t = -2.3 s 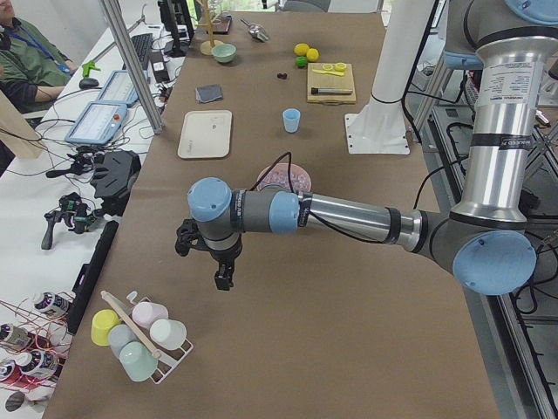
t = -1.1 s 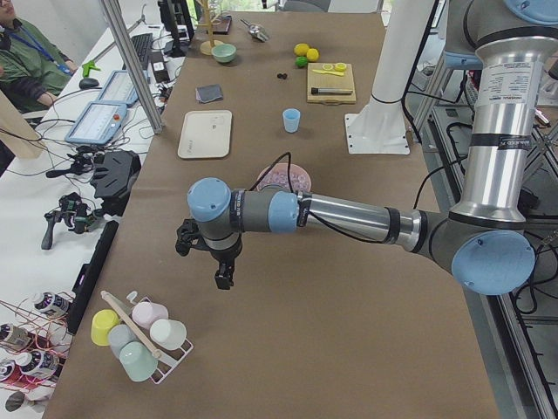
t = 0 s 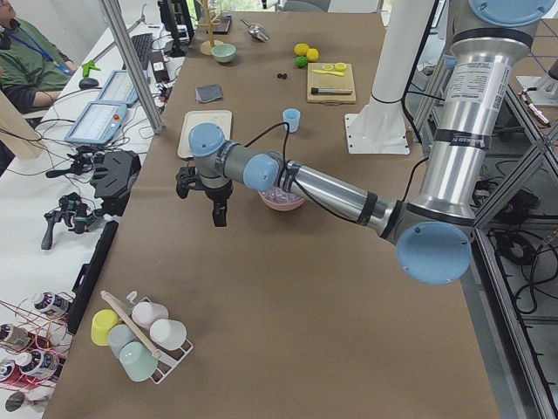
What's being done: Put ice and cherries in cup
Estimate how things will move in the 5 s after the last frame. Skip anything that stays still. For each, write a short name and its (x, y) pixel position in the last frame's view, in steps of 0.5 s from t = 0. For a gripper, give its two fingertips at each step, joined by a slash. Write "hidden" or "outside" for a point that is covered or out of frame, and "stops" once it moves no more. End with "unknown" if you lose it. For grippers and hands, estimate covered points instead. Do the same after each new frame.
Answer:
robot's left gripper: (224, 224)/(227, 199) (248, 181)/(246, 161) (273, 184)/(269, 166) (286, 191)/(282, 173) (294, 189)/(290, 171) (299, 190)/(292, 173) (300, 192)/(291, 175) (303, 191)/(295, 174) (303, 190)/(295, 174) (301, 187)/(296, 178) (297, 184)/(293, 176)

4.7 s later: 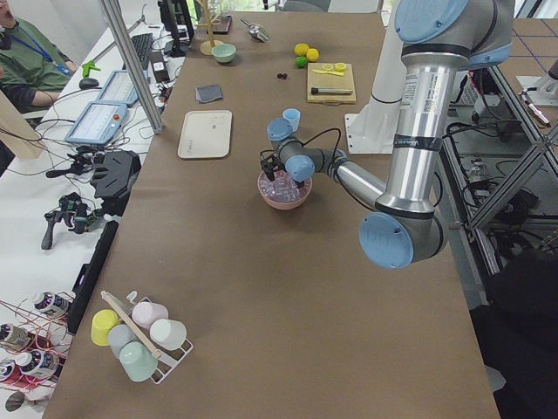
robot's left gripper: (300, 186)/(296, 178) (294, 182)/(290, 173) (280, 168)/(275, 159) (269, 140)/(265, 130) (267, 124)/(264, 114) (267, 131)/(264, 121) (273, 133)/(270, 124) (257, 135)/(253, 126) (206, 140)/(200, 129) (176, 130)/(169, 117) (205, 126)/(199, 114)

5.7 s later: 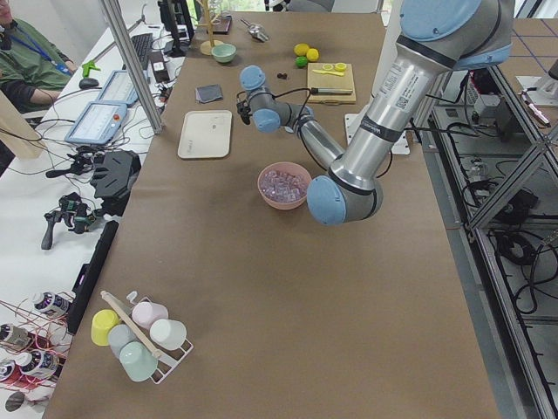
robot's left gripper: (276, 127)/(273, 118) (294, 118)/(290, 109) (300, 112)/(296, 104) (301, 112)/(297, 103) (301, 115)/(294, 98) (275, 128)/(268, 110) (246, 146)/(240, 126) (250, 160)/(247, 139) (284, 179)/(282, 161) (293, 187)/(292, 169) (286, 190)/(286, 172)

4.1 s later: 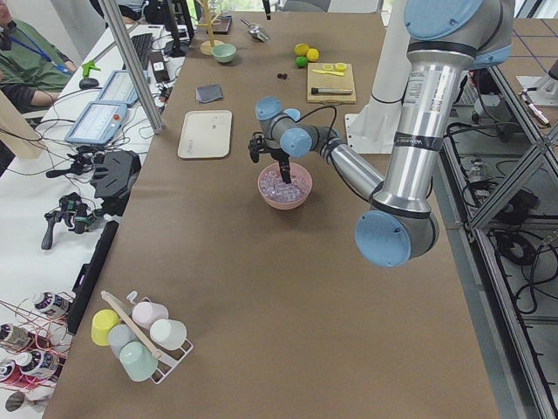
robot's left gripper: (289, 183)/(288, 165) (292, 188)/(291, 170) (285, 189)/(285, 172) (282, 188)/(284, 170) (280, 190)/(283, 173) (282, 192)/(287, 176) (281, 194)/(287, 178) (281, 197)/(288, 182) (286, 199)/(292, 185) (286, 200)/(293, 186) (288, 198)/(293, 189)

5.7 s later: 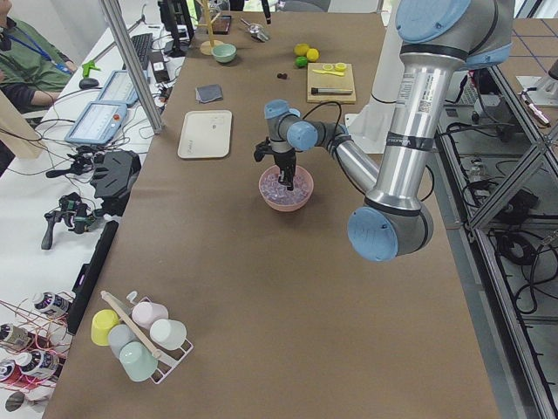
robot's left gripper: (291, 190)/(291, 190) (291, 186)/(293, 183) (284, 186)/(295, 178) (279, 192)/(296, 186) (277, 198)/(299, 191) (278, 201)/(300, 194) (279, 204)/(301, 197) (282, 205)/(303, 197) (286, 206)/(301, 201) (291, 203)/(296, 201) (289, 194)/(294, 193)

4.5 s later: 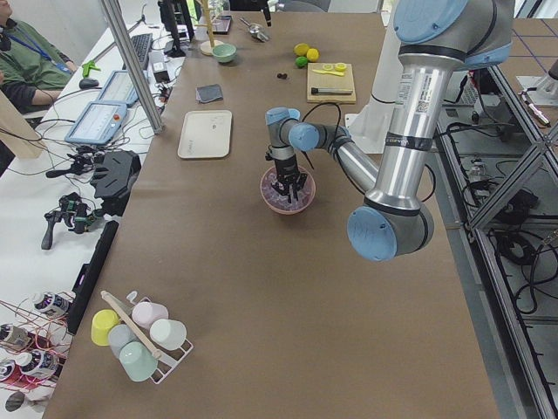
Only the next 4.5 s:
clear ice cube: (293, 201) (291, 192) (288, 176) (285, 157) hidden hidden hidden hidden hidden hidden
robot's left gripper: (291, 202)/(296, 200) (289, 194)/(294, 192) (284, 180)/(289, 178) (281, 158)/(284, 155) (283, 145)/(283, 141) (290, 135)/(289, 131) (299, 118)/(296, 114) (297, 110)/(295, 107) (293, 111)/(291, 108) (293, 114)/(289, 107)

